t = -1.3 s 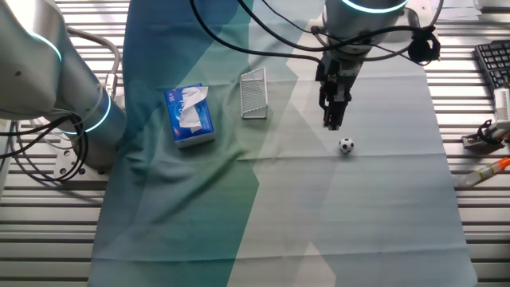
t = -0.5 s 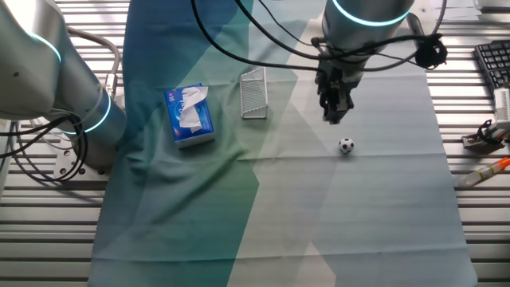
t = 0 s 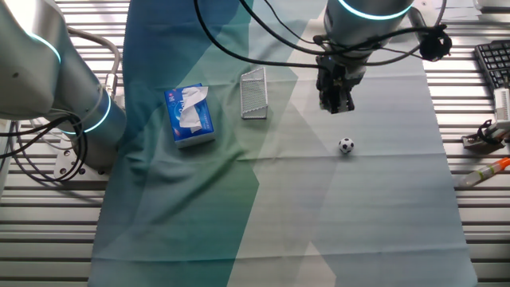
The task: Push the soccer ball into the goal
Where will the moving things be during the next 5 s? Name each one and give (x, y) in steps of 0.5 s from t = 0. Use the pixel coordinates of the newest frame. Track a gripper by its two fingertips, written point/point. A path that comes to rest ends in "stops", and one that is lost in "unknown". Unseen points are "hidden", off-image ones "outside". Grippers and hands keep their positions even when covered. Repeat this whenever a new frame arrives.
gripper: (325, 103)/(326, 108) (328, 106)/(328, 106) (357, 118)/(357, 118) (380, 132)/(380, 132) (378, 138)/(378, 138) (371, 146)/(371, 146) (368, 146)/(368, 146) stops

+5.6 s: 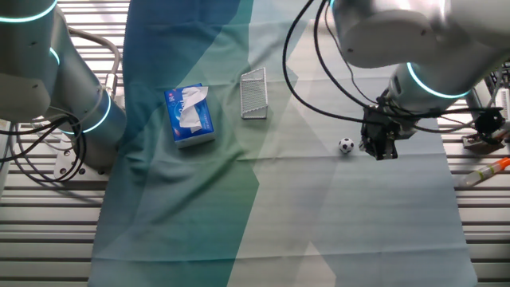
small black and white soccer ball: (346, 145) (346, 145) (346, 145) (346, 145) (346, 145) (346, 145) (346, 145) (346, 145) (345, 142) (343, 136) (341, 129)
gripper: (364, 148)/(364, 148) (364, 148)/(364, 148) (364, 148)/(364, 148) (363, 151)/(363, 151) (366, 159)/(366, 159) (365, 160)/(365, 160) (359, 159)/(359, 159) (354, 158)/(354, 158) (346, 154)/(346, 154) (343, 147)/(343, 147) (339, 140)/(339, 140)

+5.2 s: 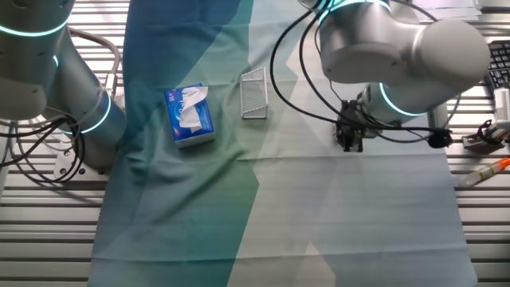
small black and white soccer ball: (339, 125) (338, 120) (338, 120) (337, 120) (337, 120) (332, 117) (327, 114) (321, 111) (316, 109) (307, 109) (306, 109)
gripper: (337, 137)/(337, 137) (332, 132)/(332, 132) (332, 131)/(332, 131) (341, 129)/(341, 129) (354, 125)/(354, 125) (351, 126)/(351, 126) (340, 124)/(340, 124) (333, 121)/(333, 121) (327, 116)/(327, 116) (322, 115)/(322, 115) (322, 115)/(322, 115)

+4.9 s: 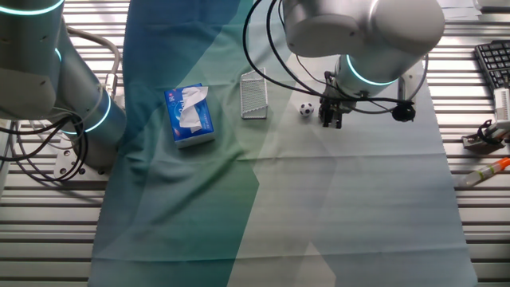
small black and white soccer ball: (306, 109) (308, 109) (308, 109) (308, 109) (308, 109) (308, 109) (308, 109) (304, 109) (294, 109) (280, 110) (266, 104)
gripper: (322, 115)/(322, 115) (322, 115)/(322, 115) (322, 115)/(322, 115) (322, 115)/(322, 115) (322, 115)/(322, 115) (322, 115)/(322, 115) (322, 115)/(322, 115) (316, 115)/(316, 115) (306, 113)/(306, 113) (292, 111)/(292, 111) (280, 111)/(280, 111)

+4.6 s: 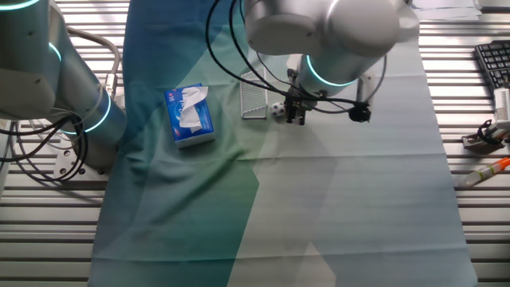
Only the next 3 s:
small black and white soccer ball: (277, 110) (264, 103) (250, 96) stops
gripper: (288, 111)/(288, 111) (277, 110)/(277, 110) (278, 110)/(278, 110) (286, 113)/(286, 113) (291, 112)/(291, 112) (297, 109)/(297, 109) (296, 108)/(296, 108)

